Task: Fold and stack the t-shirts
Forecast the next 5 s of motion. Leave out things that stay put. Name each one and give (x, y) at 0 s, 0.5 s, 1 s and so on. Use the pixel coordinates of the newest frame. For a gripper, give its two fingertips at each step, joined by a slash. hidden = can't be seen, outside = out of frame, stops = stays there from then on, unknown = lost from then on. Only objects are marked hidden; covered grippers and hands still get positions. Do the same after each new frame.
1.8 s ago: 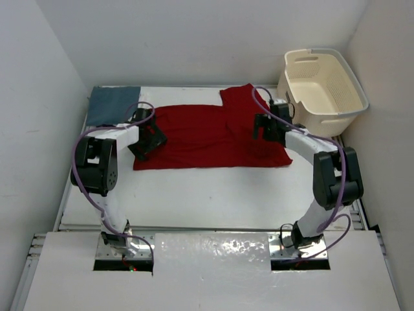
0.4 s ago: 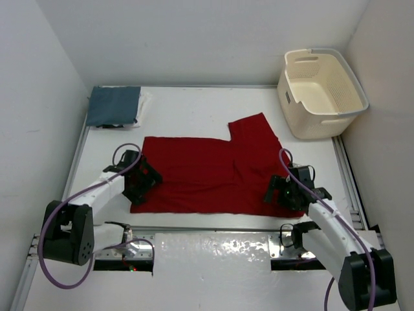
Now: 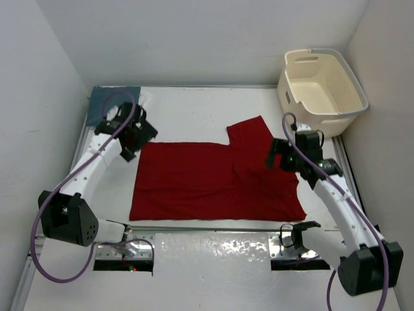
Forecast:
red t-shirt: (220, 178) (220, 178) (220, 178) (220, 178) (220, 178) (220, 181) (219, 186) (218, 190) stops
robot's left gripper: (136, 156)/(154, 138) (134, 134)/(152, 122) (140, 143)/(152, 135) (147, 144)/(148, 144) (147, 145)/(148, 144) (144, 144)/(145, 144) (140, 152)/(141, 151) (137, 171)/(138, 171) (136, 183)/(139, 180) (128, 172)/(148, 158) (148, 186)/(169, 176)
robot's right gripper: (266, 161)/(289, 165) (254, 108)/(276, 108) (247, 111)/(266, 110) (249, 114)/(264, 114) (256, 117)/(257, 117) (263, 119)/(263, 119) (284, 139)/(284, 139) (294, 167)/(294, 167) (287, 193)/(287, 193) (273, 184)/(297, 190) (252, 176)/(273, 180)

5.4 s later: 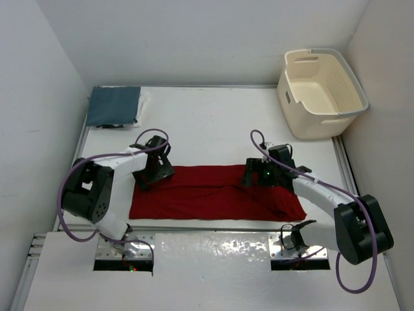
red t-shirt: (218, 192) (218, 192) (218, 192) (212, 178) (205, 164) (218, 162) (217, 163) (217, 163) (217, 157) (220, 149) (222, 141)
robot's left gripper: (148, 188)/(168, 178) (146, 182)/(166, 172) (145, 183)/(166, 173) (146, 188)/(167, 177) (161, 199)/(181, 187) (194, 207)/(214, 195) (185, 194)/(206, 179) (149, 170)/(168, 152) (149, 166)/(170, 151) (166, 170)/(187, 161) (192, 200)/(212, 197)
robot's right gripper: (240, 182)/(259, 182) (228, 211)/(242, 203) (245, 190)/(267, 186) (255, 187)/(278, 188) (228, 127)/(247, 126) (210, 105)/(226, 104) (210, 110)/(228, 106) (215, 150)/(234, 143) (215, 143)/(234, 139) (211, 132)/(228, 126) (244, 166)/(265, 164)

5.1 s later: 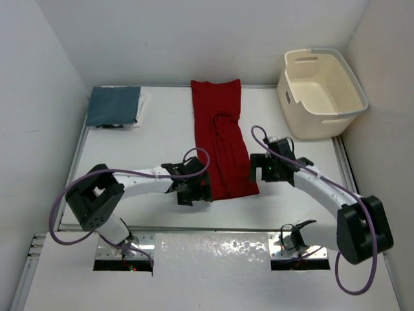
red t-shirt: (223, 139) (223, 139) (223, 140) (223, 140) (224, 140) (224, 129) (223, 124) stops
robot's left gripper: (193, 204)/(212, 201) (206, 202)/(208, 202) (209, 202)/(210, 201) (207, 207)/(208, 207) (212, 194)/(213, 194) (208, 145)/(209, 145) (204, 122)/(205, 122) (200, 122)/(205, 121) (186, 133)/(205, 127) (192, 164)/(211, 159) (196, 163)/(209, 160)
robot's right gripper: (249, 178)/(270, 177) (246, 188)/(266, 189) (250, 189)/(256, 189) (253, 201)/(253, 201) (253, 195)/(254, 195) (245, 147)/(246, 148) (240, 122)/(241, 122) (238, 117)/(244, 118) (238, 128)/(257, 131) (243, 152)/(262, 156) (250, 155)/(251, 156)

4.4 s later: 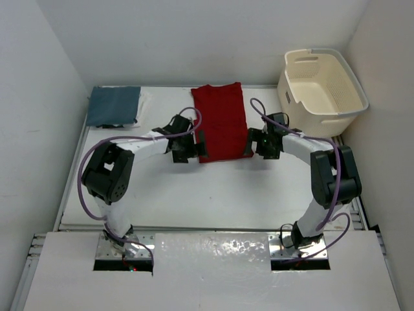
red t-shirt: (223, 123) (223, 123) (223, 123) (223, 128) (228, 138) (229, 138) (228, 130) (228, 127) (231, 124) (237, 121) (238, 122)
robot's left gripper: (189, 161)/(208, 157) (195, 163)/(210, 159) (203, 164)/(205, 163) (201, 170)/(202, 169) (203, 170)/(204, 170) (207, 126)/(208, 126) (206, 105)/(207, 105) (209, 103)/(209, 103) (217, 95)/(217, 95) (226, 97)/(226, 96) (217, 91)/(231, 89)
robot's right gripper: (244, 154)/(263, 157) (247, 154)/(253, 156) (250, 156)/(251, 156) (253, 167)/(253, 167) (259, 176)/(260, 176) (261, 133)/(262, 133) (256, 109)/(256, 109) (255, 107)/(255, 108) (263, 111)/(263, 111) (269, 116)/(271, 117) (249, 108)/(268, 115)

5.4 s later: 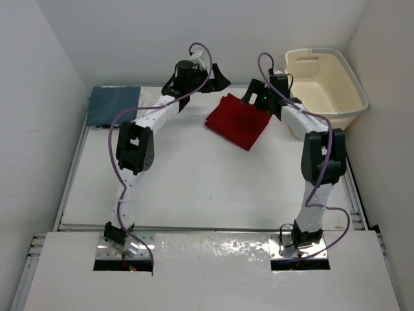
red t-shirt: (238, 122) (238, 122) (236, 131) (236, 139) (237, 144) (236, 144) (227, 141) (175, 117) (149, 97) (132, 96) (122, 96)
robot's left gripper: (215, 85)/(231, 84) (218, 121)/(233, 120) (213, 138)/(228, 138) (209, 140)/(228, 141) (206, 136)/(224, 138) (216, 139)/(221, 140) (209, 135)/(211, 136) (164, 106)/(165, 107) (139, 81)/(141, 82) (116, 76)/(118, 77) (102, 89)/(104, 89)
robot's right gripper: (242, 101)/(260, 107) (245, 112)/(262, 119) (242, 118)/(260, 122) (243, 121)/(262, 122) (250, 121)/(270, 121) (255, 123)/(277, 123) (263, 123)/(285, 123) (266, 122)/(289, 123) (268, 123)/(291, 123) (268, 125)/(291, 125) (266, 130)/(288, 131)

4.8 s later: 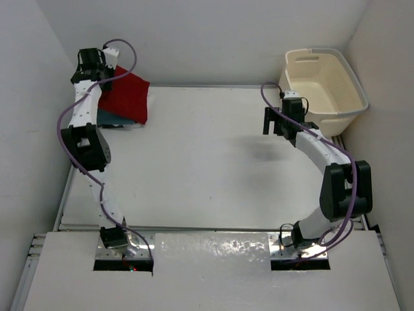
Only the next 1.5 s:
robot's left gripper: (107, 84)/(109, 84) (98, 88)/(100, 89) (77, 82)/(101, 85) (104, 73)/(130, 67)

